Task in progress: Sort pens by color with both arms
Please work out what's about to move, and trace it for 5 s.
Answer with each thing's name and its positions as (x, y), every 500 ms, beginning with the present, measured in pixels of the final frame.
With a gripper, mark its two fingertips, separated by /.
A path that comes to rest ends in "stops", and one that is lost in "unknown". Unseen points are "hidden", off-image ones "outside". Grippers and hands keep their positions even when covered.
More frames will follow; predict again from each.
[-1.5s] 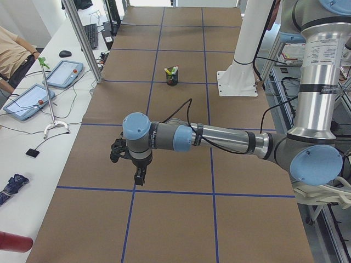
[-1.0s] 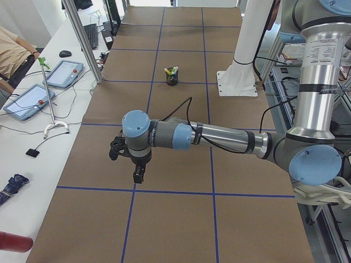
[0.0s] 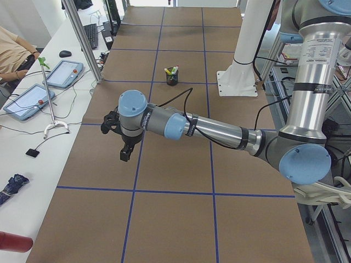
robot's left gripper: (127, 155)/(136, 138) (126, 134)/(135, 118) (129, 114)/(134, 100) (142, 95)/(146, 83) (155, 82)/(159, 71) (160, 74)/(164, 66) (165, 73)/(169, 67) (169, 74)/(172, 69) (170, 75)/(172, 71) stops
robot's right gripper: (169, 5)/(168, 1) (166, 6)/(165, 1) (162, 8)/(161, 3) (160, 11)/(159, 7) stops

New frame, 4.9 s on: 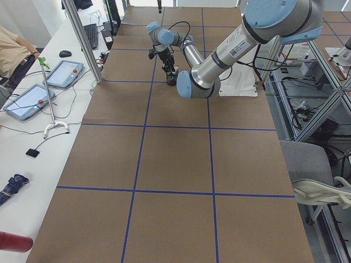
blue pen: (173, 76) (174, 75) (174, 75) (175, 73) (176, 69) (171, 64) (161, 59) (152, 55) (147, 53) (142, 51) (140, 55)
robot's left gripper: (172, 76)/(174, 72) (172, 75)/(174, 72) (173, 73)/(174, 71) (175, 69)/(176, 68) (176, 63)/(177, 62) (171, 57)/(172, 55) (165, 52)/(165, 51) (155, 51)/(155, 49) (149, 49)/(149, 47) (147, 49)/(147, 47) (148, 54)/(147, 52)

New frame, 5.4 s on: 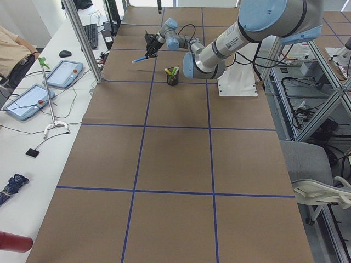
robot's left gripper: (146, 58)/(146, 56) (148, 62)/(147, 60) (150, 63)/(148, 57) (150, 58)/(149, 49) (150, 61)/(150, 52) (146, 74)/(150, 65) (139, 94)/(146, 84) (134, 106)/(143, 96) stops
robot's right gripper: (160, 14)/(160, 9) (160, 15)/(159, 10) (160, 15)/(159, 10) (158, 16)/(158, 11) (157, 17)/(156, 12) (158, 21)/(157, 17) (161, 31)/(163, 27) (168, 44)/(174, 40) (174, 53)/(181, 50) (176, 59)/(183, 58) (174, 61)/(182, 61)

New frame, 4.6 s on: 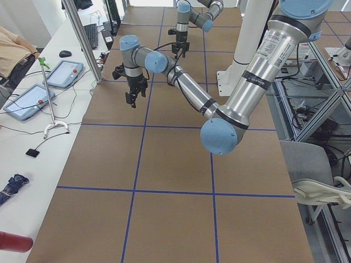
red and white marker: hidden hidden hidden hidden hidden hidden hidden (177, 67) (174, 55) (170, 48) (164, 46)
robot's right gripper: (176, 60)/(183, 59) (174, 61)/(182, 61) (174, 63)/(181, 63) (175, 64)/(180, 64) (175, 65)/(180, 65) (176, 67)/(179, 67) (177, 66)/(179, 66) (176, 63)/(178, 64) (174, 52)/(176, 52) (171, 40)/(173, 40) (166, 39)/(167, 39)

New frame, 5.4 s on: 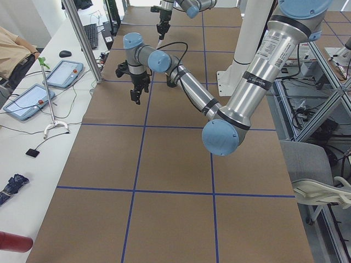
red and white marker: (159, 44) hidden hidden hidden hidden hidden hidden hidden hidden (143, 65) (143, 65)
robot's left gripper: (138, 104)/(146, 93) (139, 104)/(146, 93) (138, 103)/(146, 92) (138, 102)/(146, 92) (140, 103)/(147, 92) (140, 103)/(148, 92) (140, 103)/(148, 93) (142, 102)/(149, 91) (150, 93)/(154, 83) (157, 86)/(162, 76) (162, 79)/(165, 71)
robot's right gripper: (160, 40)/(162, 40) (152, 43)/(153, 43) (146, 46)/(147, 45) (144, 52)/(145, 51) (146, 57)/(147, 55) (147, 58)/(148, 56) (147, 59)/(150, 54) (145, 55)/(148, 49) (142, 47)/(145, 42) (141, 38)/(144, 33) (141, 31)/(143, 26)

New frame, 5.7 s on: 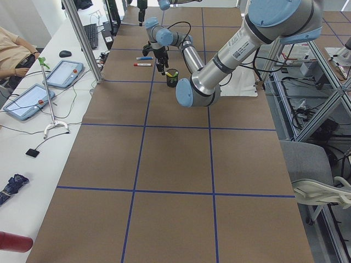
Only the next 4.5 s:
green pen: (173, 78) (173, 78) (173, 78) (173, 78) (173, 77) (170, 68) (168, 59) (157, 59) (146, 59) (137, 60)
robot's left gripper: (167, 76)/(170, 69) (172, 77)/(175, 71) (175, 77)/(178, 72) (177, 77)/(179, 74) (178, 74)/(179, 73) (181, 65)/(182, 64) (177, 57)/(177, 55) (164, 56)/(165, 55) (153, 57)/(153, 56) (145, 60)/(145, 58)

